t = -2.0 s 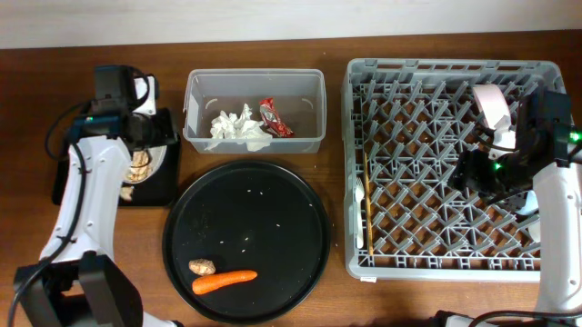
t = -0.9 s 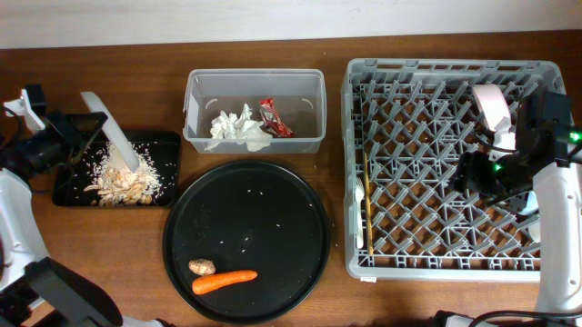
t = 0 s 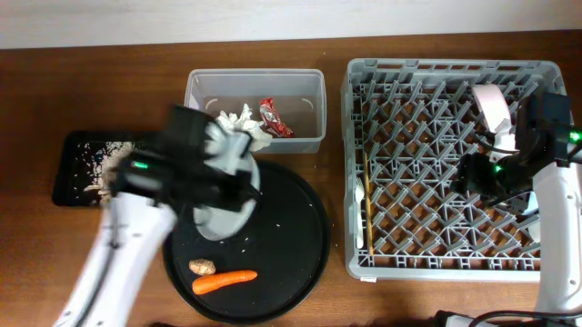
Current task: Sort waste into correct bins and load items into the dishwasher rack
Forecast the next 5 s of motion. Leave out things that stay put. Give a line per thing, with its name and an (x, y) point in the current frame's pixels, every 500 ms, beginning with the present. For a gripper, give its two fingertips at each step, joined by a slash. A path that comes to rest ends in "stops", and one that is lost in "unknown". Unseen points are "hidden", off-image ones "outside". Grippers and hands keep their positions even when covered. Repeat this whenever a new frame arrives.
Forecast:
white plate: (226, 195) (262, 220) (264, 222) (277, 196) (293, 164) hidden hidden (445, 115) (430, 118) (426, 118) (425, 118)
robot's left gripper: (252, 191)/(252, 191) (267, 219)/(296, 231) (141, 231)/(181, 212) (141, 233)/(182, 213) (141, 234)/(182, 214) (141, 233)/(182, 213) (140, 231)/(181, 211) (140, 231)/(181, 211) (140, 231)/(181, 211) (141, 235)/(184, 214) (208, 290)/(241, 254)
robot's right gripper: (452, 187)/(485, 199) (451, 188)/(485, 200) (316, 220)/(346, 207) (293, 223)/(311, 218) (306, 208)/(306, 208) (522, 111)/(522, 111) (459, 112)/(460, 112) (439, 116)/(450, 118) (453, 130)/(453, 130) (447, 135)/(460, 136) (390, 177)/(416, 175)

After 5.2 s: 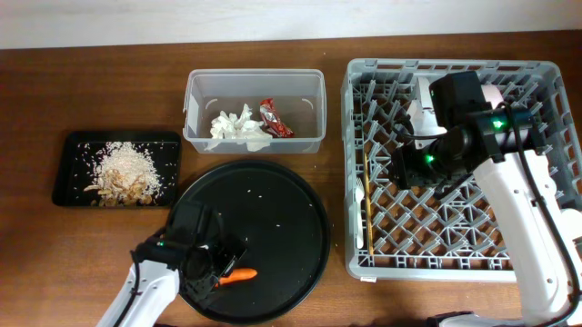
orange carrot: (223, 279) (212, 257) (206, 239) (97, 184) (100, 189) stops
brown food lump: hidden hidden hidden (196, 238) (196, 238) hidden hidden hidden hidden hidden (86, 165)
robot's left gripper: (221, 292)/(248, 255) (202, 265)/(211, 253) (195, 238)/(205, 230) (81, 187)/(86, 177) (95, 187)/(112, 161) (185, 247)/(217, 228) (189, 240)/(210, 227) (197, 235)/(206, 230) (175, 189)/(183, 185) (94, 172)/(101, 165) (152, 154)/(181, 141)
robot's right gripper: (391, 177)/(417, 174) (391, 177)/(417, 175) (391, 177)/(417, 175) (392, 177)/(417, 175) (392, 177)/(417, 175) (392, 177)/(417, 175) (392, 177)/(417, 175) (392, 178)/(417, 175) (392, 178)/(417, 175) (392, 178)/(418, 175) (379, 163)/(414, 160)

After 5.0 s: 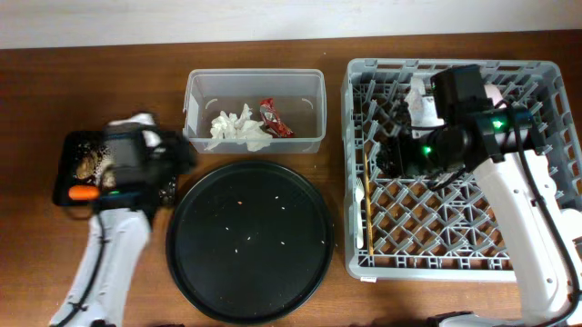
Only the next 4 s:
robot's left gripper: (152, 154)/(181, 141) (148, 214)/(201, 206) (130, 257)/(186, 248) (131, 262)/(186, 253) (131, 262)/(186, 253) (131, 262)/(186, 253) (125, 241)/(176, 227) (145, 210)/(193, 204) (148, 209)/(196, 205)
robot's right gripper: (379, 163)/(414, 160) (415, 171)/(461, 175) (431, 209)/(484, 208) (429, 212)/(485, 206) (408, 198)/(456, 194) stops

